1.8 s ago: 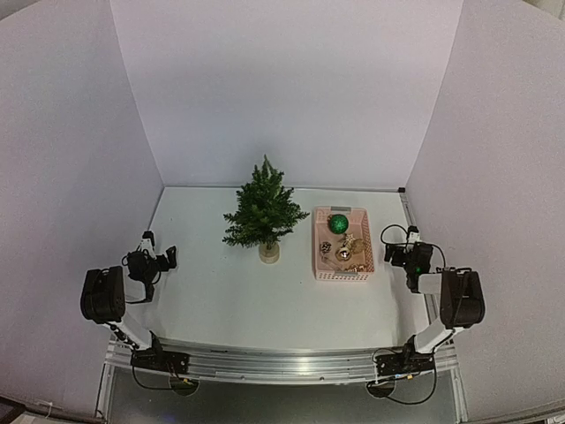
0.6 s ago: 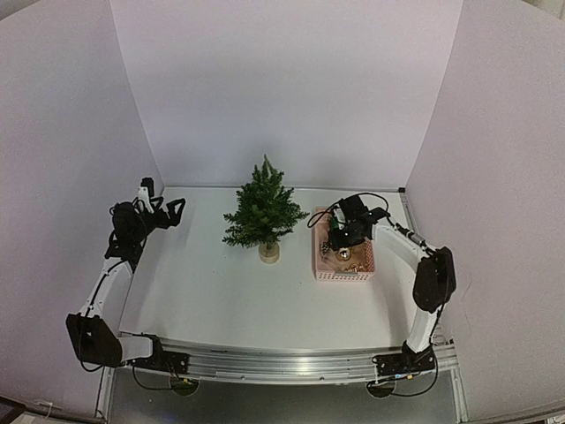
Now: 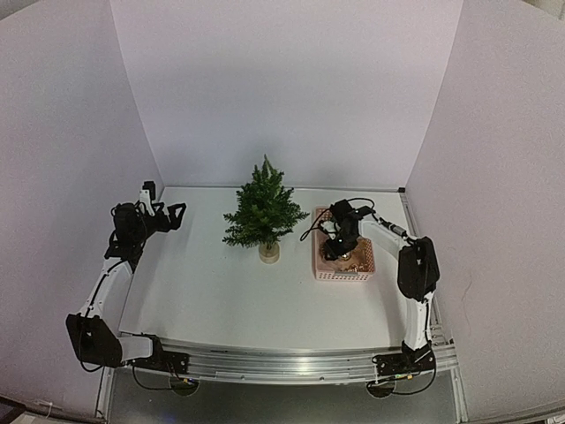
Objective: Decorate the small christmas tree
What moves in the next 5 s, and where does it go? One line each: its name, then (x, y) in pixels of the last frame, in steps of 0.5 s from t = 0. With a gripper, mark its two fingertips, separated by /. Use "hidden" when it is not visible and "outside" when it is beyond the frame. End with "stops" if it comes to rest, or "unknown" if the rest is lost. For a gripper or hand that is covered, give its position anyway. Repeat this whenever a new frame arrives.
string lights with clear battery box: (330, 262) (330, 262) (331, 262) (334, 249) (341, 211) (348, 156) (349, 117) (311, 161) (292, 196) (286, 202) (280, 205)
left gripper: (185, 204)/(164, 203) (185, 205)/(164, 204) (185, 206)/(164, 204) (185, 203)/(164, 201) (184, 191)/(164, 188) (184, 183)/(164, 178) (184, 182)/(166, 175) (221, 173)/(210, 154) (272, 218)/(268, 193) (277, 223)/(274, 198) (277, 220)/(272, 197)
right gripper: (328, 260)/(323, 245) (326, 263)/(324, 252) (326, 262)/(326, 257) (328, 244)/(329, 241) (334, 202)/(336, 200) (345, 149)/(347, 146) (348, 114)/(351, 110) (310, 158)/(312, 154) (292, 193)/(294, 189) (286, 199)/(288, 195) (280, 203)/(282, 200)

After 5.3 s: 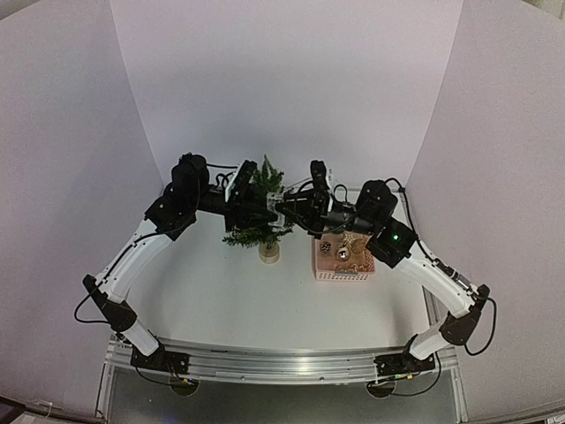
string lights with clear battery box: (275, 209) (273, 214) (273, 214) (270, 209) (263, 198) (258, 189) (256, 186) (256, 185) (253, 187) (246, 206) (239, 244)
left gripper: (277, 217)/(272, 197) (276, 220)/(272, 202) (275, 221)/(273, 213) (272, 216)/(271, 211) (267, 206)/(265, 201) (261, 196)/(260, 192) (260, 193)/(258, 190) (260, 193)/(258, 189) (257, 194)/(255, 191) (250, 214)/(249, 210) (242, 251)/(241, 247)
right gripper: (275, 208)/(276, 204) (272, 211)/(274, 207) (271, 212)/(273, 208) (277, 218)/(280, 210) (287, 230)/(292, 214) (304, 253)/(316, 234) (314, 250)/(330, 238) (304, 243)/(315, 237) (304, 238)/(307, 236) (317, 219)/(318, 217) (333, 186)/(333, 183)

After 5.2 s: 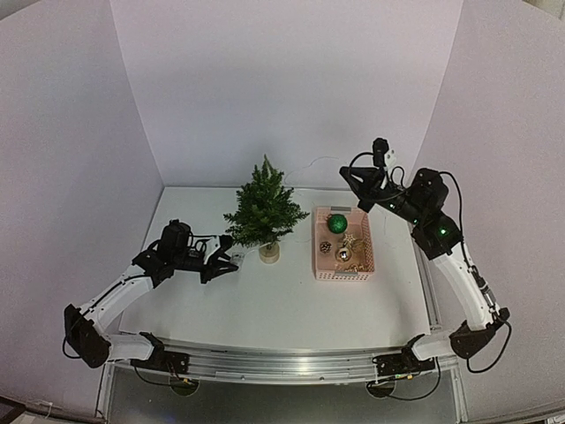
string lights with clear battery box: (236, 261) (240, 270) (245, 278) (250, 284) (257, 285) (264, 286) (268, 286) (275, 282) (282, 272) (260, 260) (252, 258)
left gripper: (238, 269)/(237, 264) (244, 276)/(242, 271) (248, 281)/(246, 272) (250, 275)/(249, 260) (260, 281)/(260, 262) (274, 285)/(273, 264) (284, 277)/(282, 265) (278, 253)/(278, 251) (264, 224)/(263, 222) (260, 223)/(259, 221) (251, 214)/(250, 212)
right gripper: (340, 170)/(341, 168) (324, 163)/(324, 159) (304, 164)/(305, 160) (283, 163)/(284, 160) (272, 159)/(273, 156) (266, 158)/(267, 154) (262, 161)/(264, 157) (268, 154)/(270, 150) (276, 132)/(279, 128) (275, 128)/(277, 123) (275, 126)/(278, 123)

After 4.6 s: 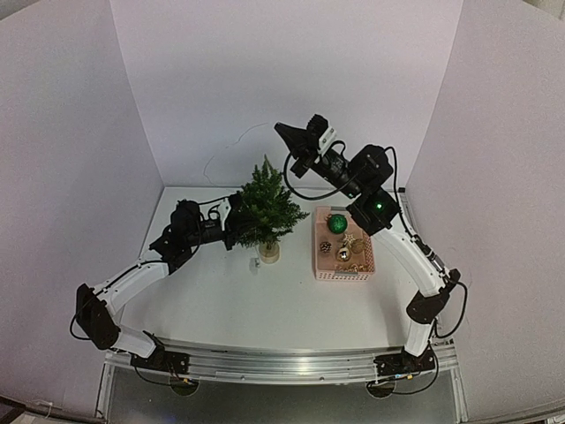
string lights with clear battery box: (257, 259) (251, 258) (249, 262) (247, 266) (245, 269) (244, 265) (242, 262) (240, 258) (240, 259) (237, 260) (236, 256)
left gripper: (260, 223)/(259, 221) (249, 213)/(248, 211) (240, 211)/(239, 209) (231, 209)/(230, 207) (223, 208)/(223, 205) (225, 208)/(224, 206) (226, 208)/(225, 206) (227, 208)/(226, 207) (230, 206)/(228, 204) stops
right gripper: (275, 127)/(277, 123) (275, 126)/(278, 123) (274, 127)/(277, 123) (274, 128)/(276, 124) (273, 129)/(275, 125) (275, 128)/(277, 124) (276, 127)/(279, 123) (278, 126)/(281, 123) (301, 134)/(304, 132) (323, 147)/(325, 145) (332, 185)/(334, 183)

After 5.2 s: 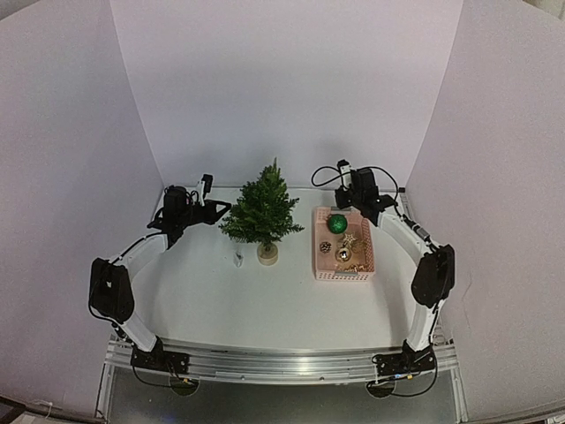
string lights with clear battery box: (238, 258) (233, 250) (234, 250) (235, 250) (234, 251) (234, 250) (235, 249) (235, 249) (235, 249) (235, 249) (231, 246)
left gripper: (231, 206)/(230, 204) (232, 207)/(230, 205) (234, 210)/(232, 207) (234, 211)/(233, 208) (232, 215)/(230, 211) (240, 242)/(234, 232) (272, 271)/(266, 257) (297, 274)/(293, 261) (299, 268)/(297, 259) (299, 258)/(298, 256) (274, 255)/(274, 253)
right gripper: (335, 193)/(338, 192) (352, 221)/(354, 219) (349, 233)/(350, 231) (341, 242)/(343, 240) (324, 245)/(325, 243) (304, 244)/(305, 242) (292, 238)/(293, 235) (287, 234)/(288, 232) (286, 234)/(288, 232) (286, 234)/(288, 232) (291, 236)/(292, 233)

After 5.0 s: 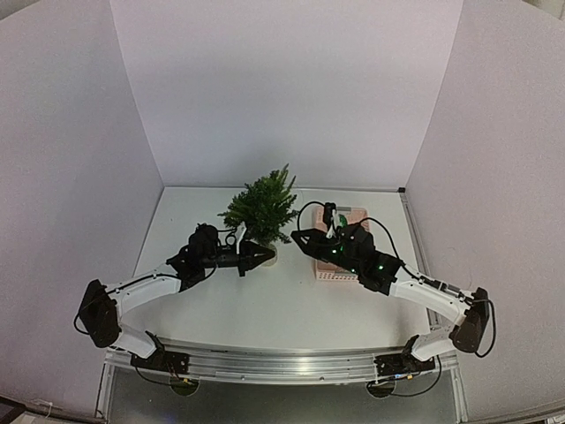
left gripper: (275, 254)/(275, 253) (260, 261)/(260, 259) (260, 258)/(260, 256) (260, 257)/(260, 255) (261, 263)/(255, 248) (233, 284)/(230, 254) (233, 284)/(233, 264) (237, 284)/(238, 275) (238, 266)/(238, 264) (228, 233)/(227, 231) (224, 228)/(223, 225)
right gripper: (291, 235)/(292, 232) (281, 244)/(290, 239) (269, 291)/(284, 278) (280, 292)/(283, 288) (270, 292)/(272, 290) (249, 293)/(250, 291) (237, 292)/(238, 290) (230, 291)/(230, 288) (229, 286)/(233, 281) (244, 253)/(261, 235) (275, 235)/(282, 213)

